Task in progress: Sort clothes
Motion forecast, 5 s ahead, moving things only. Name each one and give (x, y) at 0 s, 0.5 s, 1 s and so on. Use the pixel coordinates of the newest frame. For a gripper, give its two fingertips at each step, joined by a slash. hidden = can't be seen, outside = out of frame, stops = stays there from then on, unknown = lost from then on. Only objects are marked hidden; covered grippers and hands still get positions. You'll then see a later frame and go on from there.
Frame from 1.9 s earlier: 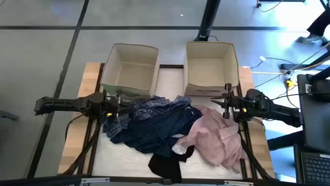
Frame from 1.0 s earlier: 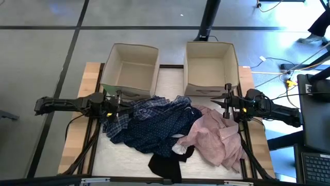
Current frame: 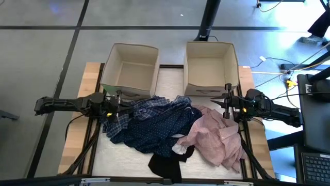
robot's left gripper: (133, 108)/(133, 108) (133, 108)/(133, 108) (133, 103)/(133, 103) (131, 100)/(131, 100) (132, 99)/(132, 99) (152, 107)/(152, 107) (159, 105)/(159, 107) (148, 101)/(152, 109) (152, 105)/(155, 112) (153, 109)/(155, 113) (156, 108)/(157, 108)
robot's right gripper: (210, 101)/(210, 99) (210, 101)/(210, 99) (210, 101)/(210, 99) (212, 97)/(212, 95) (212, 98)/(213, 96) (219, 95)/(219, 93) (216, 94)/(217, 92) (214, 93)/(215, 91) (214, 111)/(217, 102) (214, 112)/(216, 102) (212, 109)/(214, 99)

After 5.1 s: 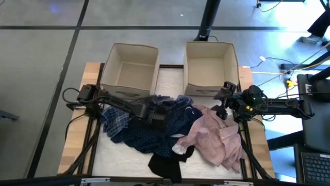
blue plaid shirt: (142, 110) (148, 101) (155, 91) (152, 77) (139, 55) (134, 46) (132, 61) (130, 81) (131, 86) (131, 84) (132, 83)
robot's left gripper: (158, 106)/(158, 107) (167, 97)/(167, 97) (167, 81)/(167, 82) (147, 54)/(147, 55) (120, 21)/(120, 22) outside (123, 17)/(123, 18) (136, 59)/(136, 60) (132, 70)/(134, 72) (133, 60)/(138, 65) (138, 92)/(142, 97)
robot's right gripper: (212, 109)/(214, 99) (211, 109)/(213, 99) (211, 109)/(213, 99) (210, 106)/(212, 96) (209, 106)/(212, 96) (206, 101)/(209, 91) (205, 101)/(207, 91) (205, 101)/(208, 91) (206, 101)/(208, 91) (204, 103)/(206, 93) (204, 103)/(206, 93)

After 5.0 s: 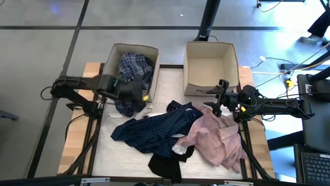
blue plaid shirt: (132, 83) (132, 83) (132, 82) (133, 81) (135, 81) (138, 81) (133, 70) (131, 65) (134, 68) (135, 69) (133, 71)
robot's left gripper: (138, 92)/(142, 97) (124, 105)/(129, 110) (122, 100)/(128, 104) (128, 98)/(130, 100) (136, 100)/(136, 100) (138, 82)/(138, 82) (118, 49)/(118, 49) (115, 42)/(115, 42) (120, 47)/(123, 49) (135, 56)/(139, 62) (116, 69)/(122, 73)

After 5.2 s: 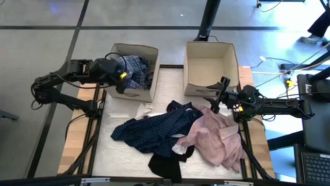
navy polka-dot shirt: (157, 130) (157, 130) (157, 130) (157, 130) (157, 129) (157, 128) (160, 122) (163, 109) (154, 95) (145, 82) (136, 69)
robot's left gripper: (124, 75)/(128, 79) (145, 97)/(148, 103) (153, 119)/(154, 125) (161, 125)/(161, 131) (156, 119)/(157, 125) (156, 120)/(156, 122) (159, 110)/(159, 110) (154, 92)/(154, 92) (144, 69)/(144, 70) (119, 38)/(120, 39) (106, 21)/(107, 22)

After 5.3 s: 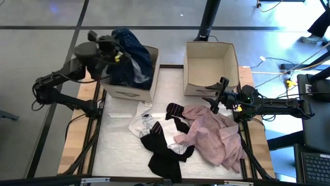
navy polka-dot shirt: (130, 61) (132, 65) (134, 69) stops
white sock: (170, 131) (170, 131) (170, 131) (170, 131) (170, 131) (170, 131) (170, 131) (170, 131) (170, 131) (170, 132) (173, 120)
robot's left gripper: (118, 32)/(119, 33) (127, 53)/(128, 54) (130, 69)/(130, 70) (129, 67)/(133, 71) (144, 75)/(146, 82) (147, 83)/(148, 90) (144, 86)/(145, 93) stops
robot's right gripper: (202, 97)/(205, 88) (202, 96)/(205, 87) (202, 96)/(205, 87) (202, 96)/(206, 86) (194, 94)/(196, 84) (183, 110)/(181, 100) (191, 138)/(188, 128) (177, 134)/(176, 125) (170, 135)/(168, 130) (169, 131)/(169, 130) (176, 109)/(176, 109)

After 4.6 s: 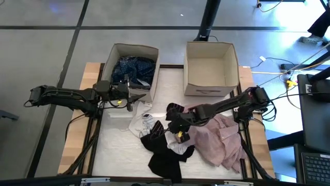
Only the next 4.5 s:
white sock: (170, 132) (178, 111) (194, 74) (197, 72) (198, 74) stops
robot's right gripper: (170, 129)/(170, 129) (181, 96)/(181, 96) (208, 59)/(208, 58) (207, 56)/(207, 55) (195, 72)/(197, 65) (177, 103)/(176, 95) (166, 133)/(163, 126) (165, 136)/(161, 130) (175, 151)/(171, 145) (174, 148)/(172, 145)

